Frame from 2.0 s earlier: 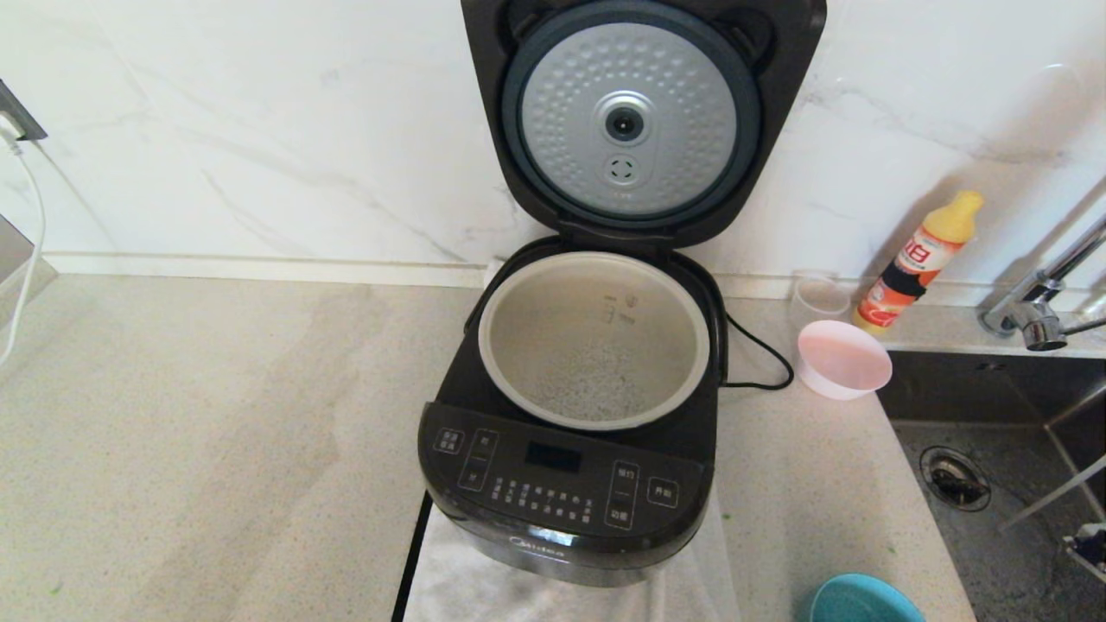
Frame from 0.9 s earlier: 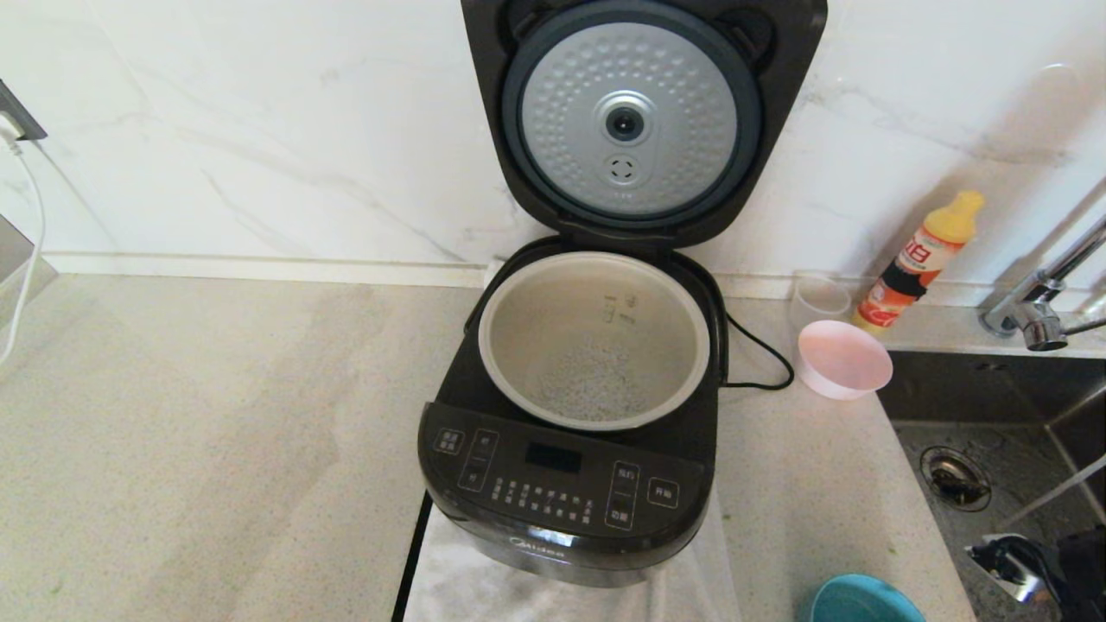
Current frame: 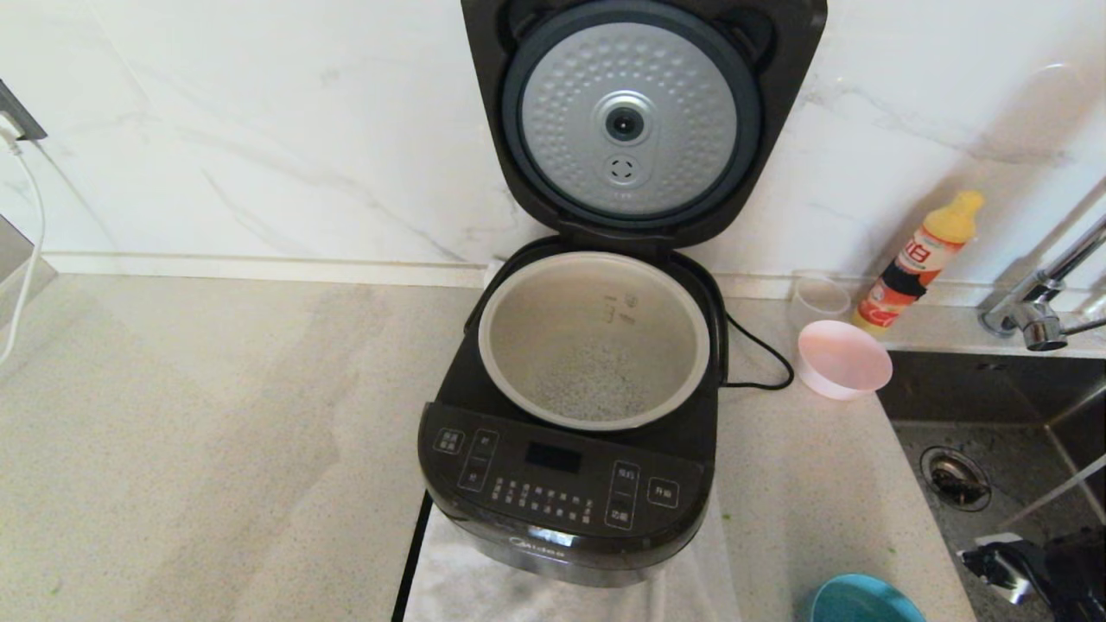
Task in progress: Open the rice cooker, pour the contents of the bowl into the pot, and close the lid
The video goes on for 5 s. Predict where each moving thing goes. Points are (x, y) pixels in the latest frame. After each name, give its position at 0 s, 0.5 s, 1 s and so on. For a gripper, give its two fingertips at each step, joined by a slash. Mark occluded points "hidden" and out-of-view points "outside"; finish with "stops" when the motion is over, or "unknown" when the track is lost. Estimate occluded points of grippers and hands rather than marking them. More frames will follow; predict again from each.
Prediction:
blue bowl: (869, 620) (879, 620) (889, 620) (901, 616) (918, 598) (945, 583) (990, 570) (1030, 570) (1052, 574) (1073, 574) (1094, 582)
robot's right gripper: outside outside outside outside (985, 597)/(987, 597) (1017, 591)/(1019, 592) (1071, 588)/(1073, 589) outside outside outside outside

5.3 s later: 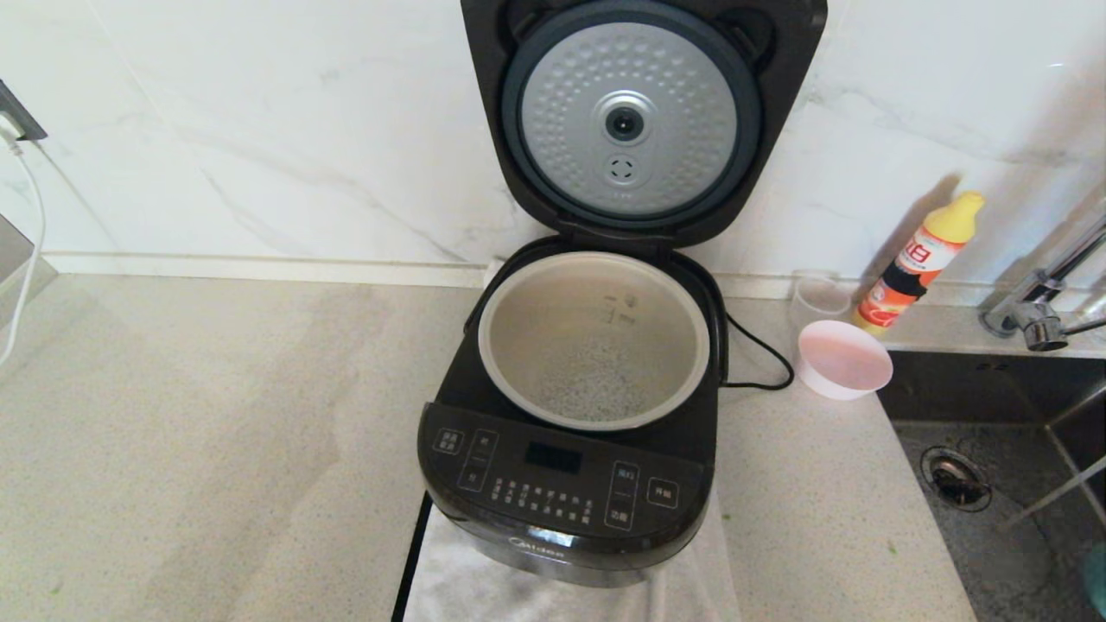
blue bowl: (1104, 586) hidden hidden hidden (1104, 524) (1104, 503) (1104, 483) (1085, 487) (1061, 495) (1034, 487) (1008, 476)
robot's right gripper: outside outside outside outside outside outside outside outside outside outside (1087, 497)/(1088, 498)

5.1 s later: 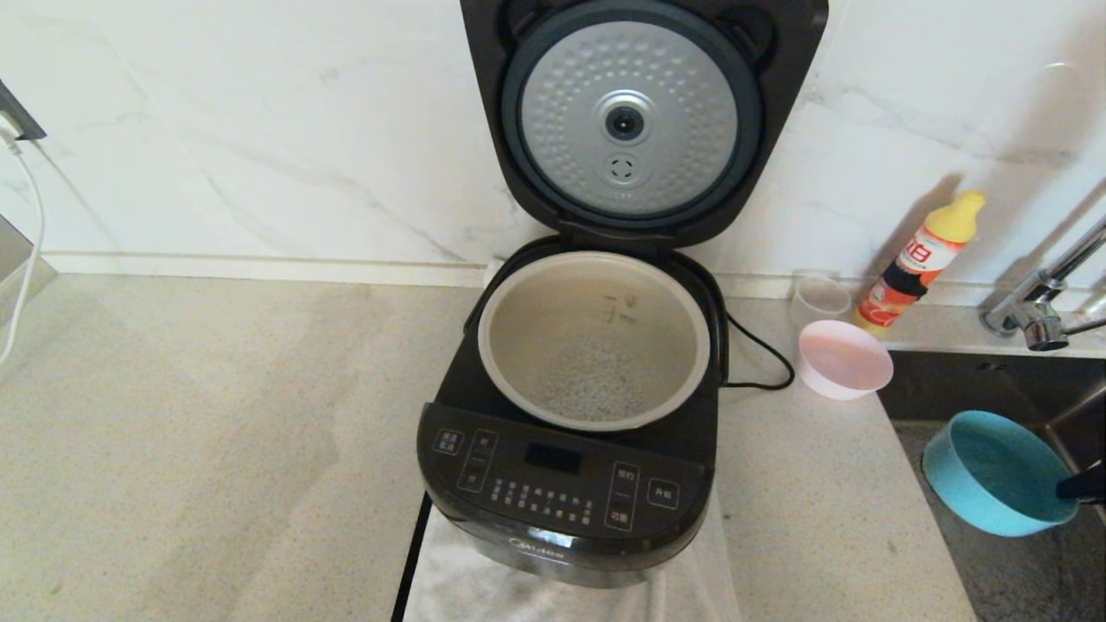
blue bowl: (1001, 473) (963, 428) (925, 383) (884, 340) (795, 334) (755, 333) (712, 324) (656, 322) (629, 308) (607, 290) (610, 269)
robot's right gripper: (1075, 489)/(1077, 490) (1049, 447)/(1051, 448) (1010, 383)/(1012, 383) (947, 320)/(949, 320) (853, 310)/(855, 310) (823, 307)/(824, 307) (774, 294)/(775, 294) (711, 298)/(713, 298) (683, 285)/(685, 285) (665, 269)/(667, 269) (671, 250)/(673, 250)

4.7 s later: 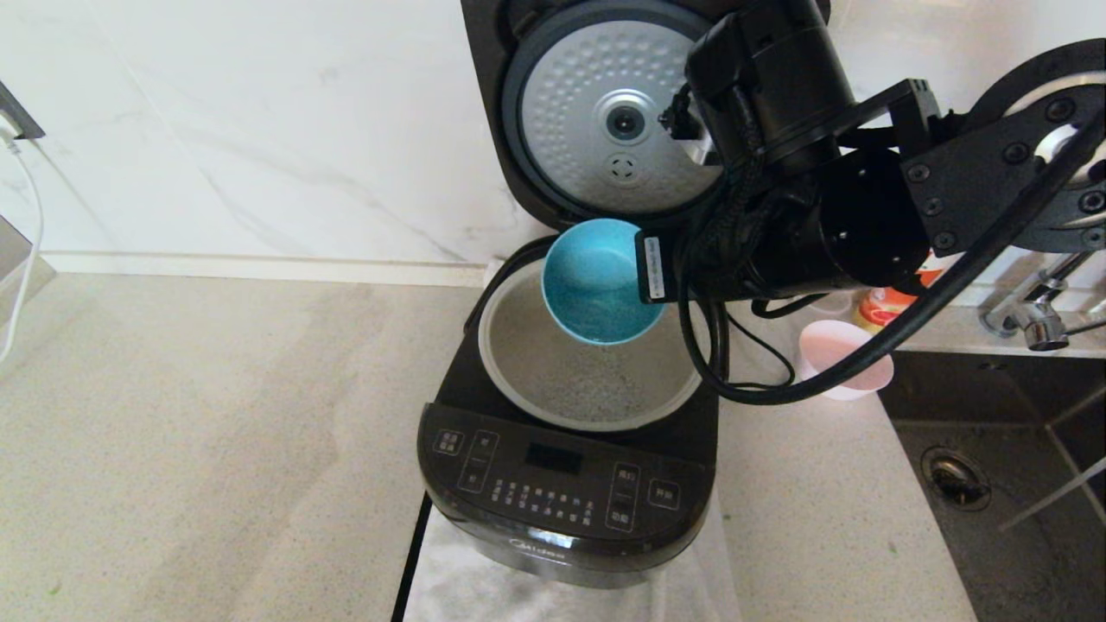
blue bowl: (605, 282) (612, 262) (613, 233) (605, 232) (597, 235) (594, 219) (596, 205) (600, 203) (596, 208) (592, 213) (636, 223)
robot's right gripper: (666, 263)/(668, 263) (672, 245)/(674, 245) (675, 216)/(676, 216) (665, 212)/(667, 212) (656, 221)/(658, 221) (652, 208)/(654, 208) (655, 201)/(657, 201) (665, 195)/(667, 195) (660, 191)/(662, 191) (652, 198)/(654, 198) (703, 195)/(705, 195)

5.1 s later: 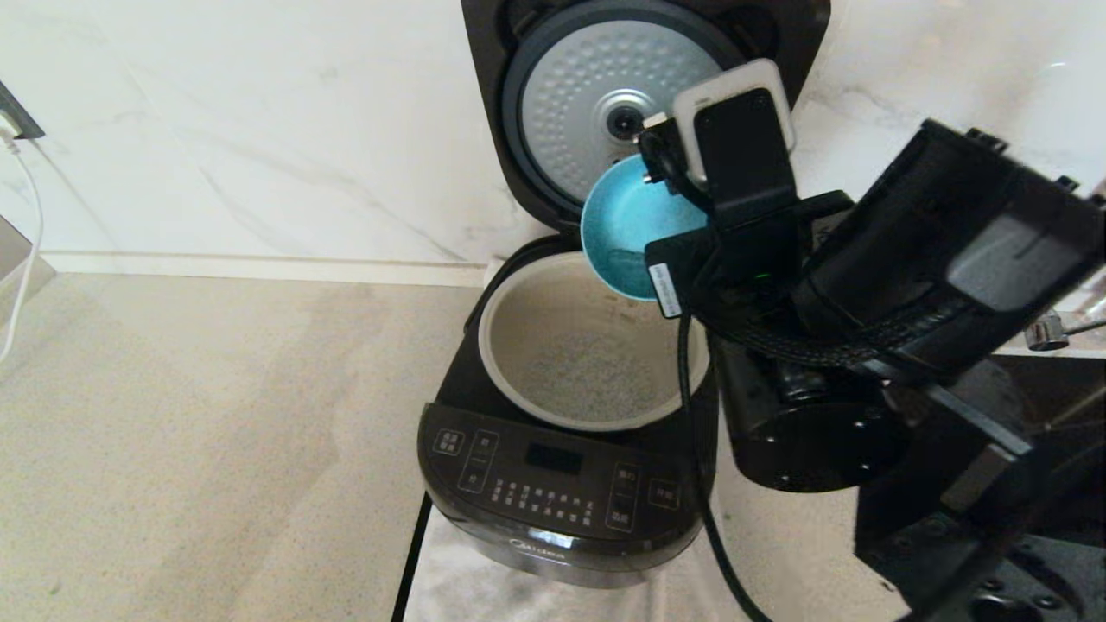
blue bowl: (652, 226) (793, 282) (933, 383) (981, 522) (990, 557) (970, 562) (895, 506) (884, 518) stops
robot's right gripper: (726, 196)/(729, 196) (888, 226)/(890, 225) (1008, 332)/(1011, 331) (1045, 481)/(1048, 481) (1094, 527)/(1096, 527) (1034, 553)/(1036, 553) (952, 493)/(953, 493) (931, 499)/(940, 501) (898, 491)/(962, 501) (873, 507)/(955, 517) (890, 517)/(935, 523)

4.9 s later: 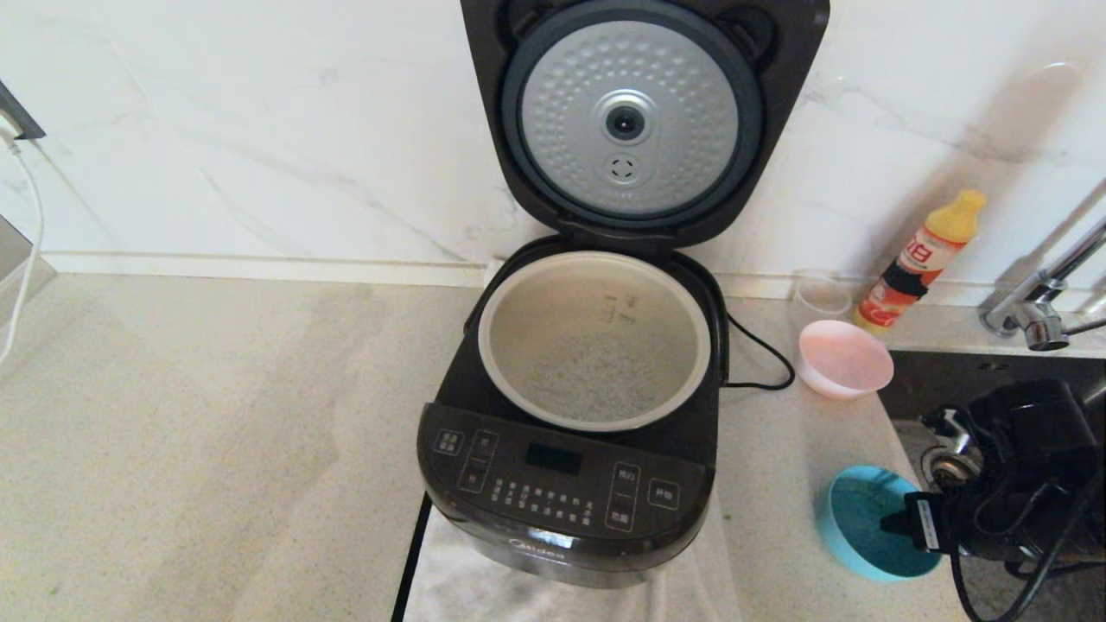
blue bowl: (880, 522) (930, 510) (993, 499) (1084, 499) hidden (1104, 505) (1104, 493) (1104, 472) (1090, 473) (1050, 483) (1011, 466)
robot's right gripper: (887, 516)/(938, 522) (936, 517)/(938, 518) (1060, 498)/(1062, 498) outside outside outside outside outside outside outside (1071, 479)/(1073, 480)

